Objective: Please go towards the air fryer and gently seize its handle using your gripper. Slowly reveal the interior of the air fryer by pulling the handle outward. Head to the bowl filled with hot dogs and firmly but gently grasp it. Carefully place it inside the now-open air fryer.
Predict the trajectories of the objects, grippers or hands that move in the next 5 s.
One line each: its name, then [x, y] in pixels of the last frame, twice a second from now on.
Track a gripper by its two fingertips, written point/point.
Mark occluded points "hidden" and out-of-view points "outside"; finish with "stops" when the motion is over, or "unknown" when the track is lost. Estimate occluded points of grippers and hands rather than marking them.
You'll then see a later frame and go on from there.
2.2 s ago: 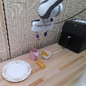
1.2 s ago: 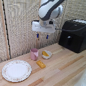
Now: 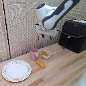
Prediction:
gripper: [51, 39]/[44, 37] [53, 40]/[47, 38] [58, 40]/[52, 38] [62, 40]/[57, 38] [66, 41]/[61, 39] [69, 42]/[64, 39] [73, 41]/[68, 39] [72, 41]/[68, 40] [71, 41]/[68, 41] [70, 42]/[68, 41] [69, 42]/[66, 42]

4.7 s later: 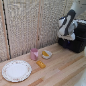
black air fryer basket: [72, 41] [71, 42] [69, 42] [68, 42] [67, 43] [67, 44] [66, 45] stops
gripper: [70, 42]/[67, 42] [68, 43]/[65, 42] [64, 43]/[62, 42] [64, 43]/[61, 43] [63, 45]/[61, 44] [61, 47]/[59, 46] [60, 47]/[59, 46] [61, 44]/[57, 43] [61, 43]/[55, 42] [60, 45]/[54, 45] [58, 46]/[51, 47]

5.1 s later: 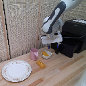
small white bowl: [46, 55] [46, 55] [46, 55] [47, 54] [44, 53] [42, 48] [44, 41] [47, 35] [53, 31] [60, 32] [62, 36]
toy hot dog: [45, 54] [45, 54] [45, 54] [45, 52] [43, 52] [42, 48] [43, 40] [46, 34] [52, 30] [59, 30] [61, 35]
gripper: [58, 47]/[51, 48] [56, 52]/[49, 53] [56, 54]/[48, 55] [55, 54]/[48, 55] [51, 53]/[49, 53] [48, 49]/[48, 49] [48, 41]/[48, 41] [52, 35]/[52, 35] [59, 31]/[59, 31] [66, 32]/[66, 32] [68, 37]/[68, 37]

